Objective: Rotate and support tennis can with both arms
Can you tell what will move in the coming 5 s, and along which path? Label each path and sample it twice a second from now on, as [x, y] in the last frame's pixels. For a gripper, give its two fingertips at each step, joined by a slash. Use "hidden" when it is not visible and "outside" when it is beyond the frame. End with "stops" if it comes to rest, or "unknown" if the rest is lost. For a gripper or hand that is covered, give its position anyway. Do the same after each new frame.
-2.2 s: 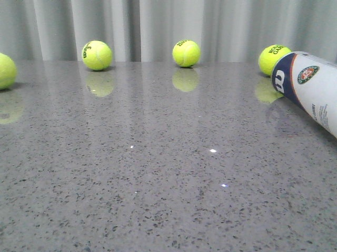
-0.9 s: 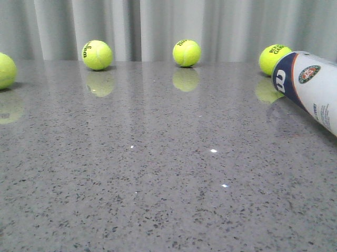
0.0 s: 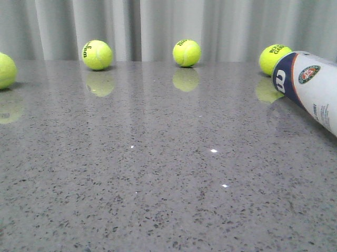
white and blue tennis can: [314, 89] [314, 89] [314, 89] [303, 83] [254, 51] [200, 88] [194, 98] [193, 98] [192, 93] [192, 96] [192, 97]
robot's right gripper: outside outside [309, 69]/outside [307, 76]/outside [232, 44]/[250, 36] [190, 88]/[189, 71] [186, 100]/[185, 79] [188, 91]/[187, 69] [212, 10]/[212, 10] [253, 15]/[253, 15] outside

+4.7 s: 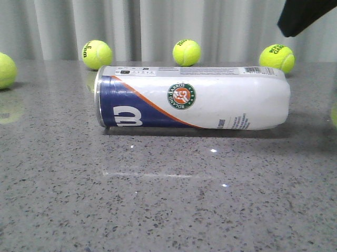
white and blue tennis can: [192, 98] [192, 97] [191, 96] [191, 96] [191, 96] [191, 96] [193, 96] [201, 83] [213, 25] [146, 17] [110, 36]
robot's left gripper: outside outside outside outside outside outside/[5, 14] [74, 81]/[95, 48] [140, 79]/[149, 61] outside outside outside
robot's right gripper: [288, 13]/[288, 13] outside outside outside stops

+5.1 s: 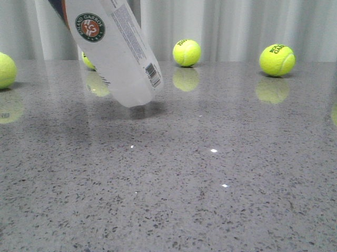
white and blue tennis can: [105, 41] [92, 57] [103, 61] [107, 63] stops

